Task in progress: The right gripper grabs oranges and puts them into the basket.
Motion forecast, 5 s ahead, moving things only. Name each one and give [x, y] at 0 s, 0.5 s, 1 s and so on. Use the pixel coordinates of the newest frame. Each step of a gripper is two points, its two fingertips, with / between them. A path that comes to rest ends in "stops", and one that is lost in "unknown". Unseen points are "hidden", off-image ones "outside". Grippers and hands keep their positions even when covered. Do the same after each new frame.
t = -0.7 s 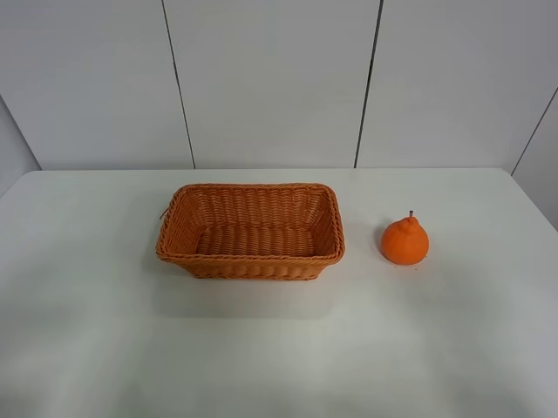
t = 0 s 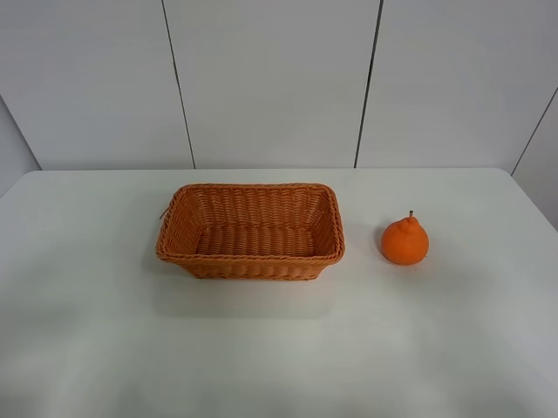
orange with knobbed top: [405, 241] [405, 241] [405, 241] [405, 241] [406, 242] [410, 236] [423, 193] [393, 148] [345, 172] [296, 200] [247, 227]
black right gripper: outside outside outside [389, 226]/[440, 218] [382, 245]/[427, 235] [395, 240]/[428, 228] [417, 192]/[441, 179] [386, 147]/[413, 132] [344, 150]/[378, 133] [302, 154]/[343, 136] [260, 158]/[309, 139]

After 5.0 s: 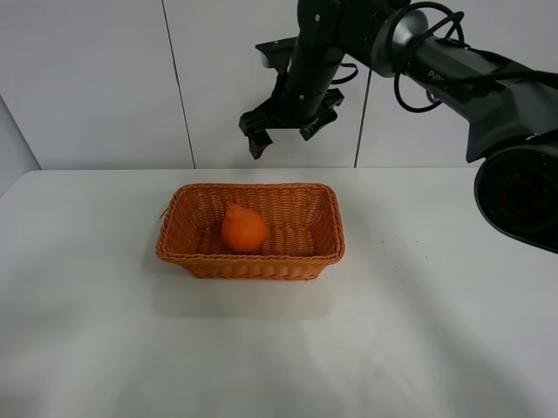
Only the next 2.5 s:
black right gripper: [256, 159]/[306, 139] [364, 137]/[416, 129] [408, 139]/[461, 136] [458, 195]/[528, 189] outside outside

